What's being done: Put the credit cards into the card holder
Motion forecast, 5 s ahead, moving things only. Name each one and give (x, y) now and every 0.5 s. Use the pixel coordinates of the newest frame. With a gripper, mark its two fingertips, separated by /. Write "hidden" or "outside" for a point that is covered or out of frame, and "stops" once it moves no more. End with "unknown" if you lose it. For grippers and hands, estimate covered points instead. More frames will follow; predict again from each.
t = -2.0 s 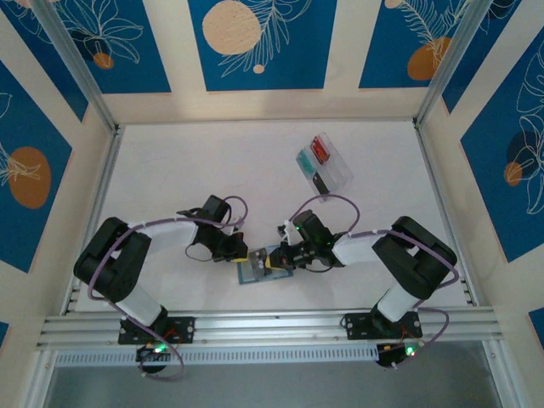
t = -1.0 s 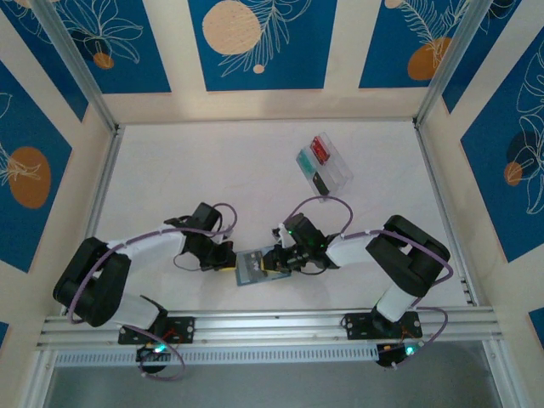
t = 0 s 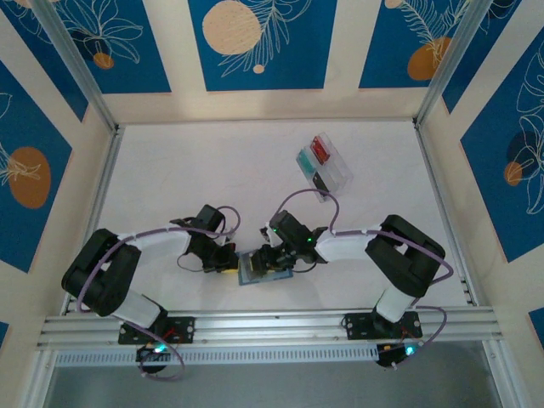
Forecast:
robot's right gripper: (252, 268)/(260, 268) (253, 268)/(266, 267) (251, 269)/(265, 268) (251, 269)/(267, 267) (256, 273)/(272, 270) (256, 274)/(266, 273) (255, 276)/(266, 274) (263, 272)/(279, 269) (274, 260)/(295, 253) (291, 260)/(298, 258) (271, 250)/(272, 250)

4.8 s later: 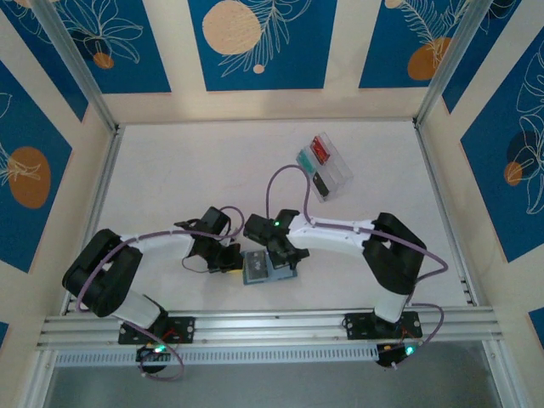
teal card holder: (269, 265) (258, 263) (258, 263) (257, 262) (257, 262) (255, 263) (252, 265) (274, 245) (292, 246) (293, 257) (285, 259)
robot's left gripper: (243, 269)/(243, 269) (244, 269)/(244, 269) (229, 269)/(230, 269) (208, 262)/(208, 262) (254, 253)/(254, 253) (246, 268)/(246, 268) (246, 268)/(246, 268) (239, 264)/(241, 263) (224, 261)/(227, 260) (216, 262)/(218, 261) (227, 269)/(232, 268)
robot's right gripper: (291, 257)/(292, 257) (244, 254)/(245, 254) (233, 258)/(247, 259) (230, 250)/(249, 249) (273, 249)/(293, 252) (262, 257)/(280, 260) (253, 265)/(263, 267) (264, 260)/(265, 260) (319, 249)/(321, 248) (275, 261)/(287, 254) (285, 233)/(299, 232)

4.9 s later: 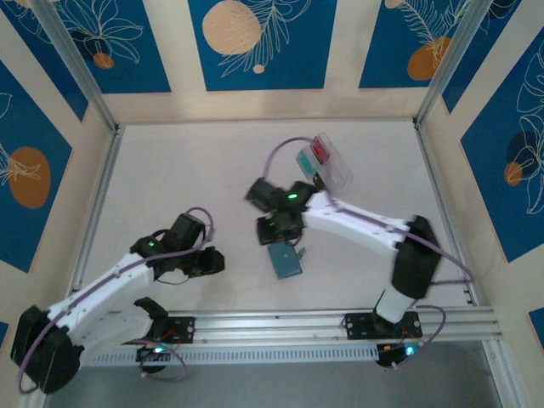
robot's left gripper: (219, 267)/(223, 266) (262, 257)/(269, 257) (268, 255)/(275, 255) stops
robot's right gripper: (266, 239)/(281, 235) (300, 246)/(314, 245) (301, 249)/(311, 248) (303, 250)/(308, 249) (300, 248)/(300, 248) (291, 251)/(292, 251) (286, 256)/(287, 256) (284, 258)/(285, 258) (284, 261)/(284, 261) (287, 259)/(287, 259) (286, 256)/(286, 256)

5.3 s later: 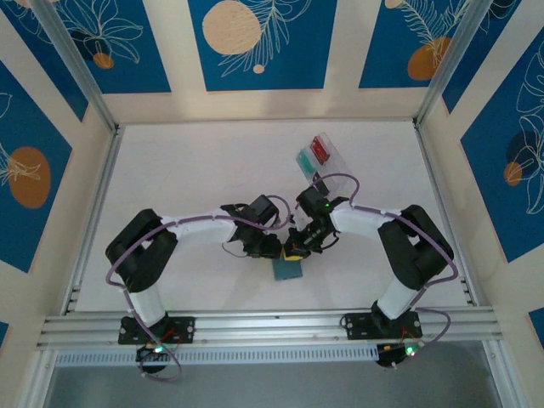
robot's left gripper: (272, 257)/(278, 257) (271, 257)/(278, 257) (271, 257)/(277, 258) (257, 244)/(268, 245) (176, 205)/(209, 201) (148, 201)/(180, 197) (149, 203)/(180, 199) (155, 193)/(185, 193) (157, 193)/(187, 193) (161, 193)/(191, 194) (162, 192)/(192, 194)
robot's right gripper: (286, 258)/(286, 258) (285, 259)/(286, 259) (285, 260)/(285, 260) (277, 252)/(287, 253) (291, 198)/(320, 198) (347, 204)/(377, 206) (349, 193)/(377, 195) (342, 192)/(369, 190) stops

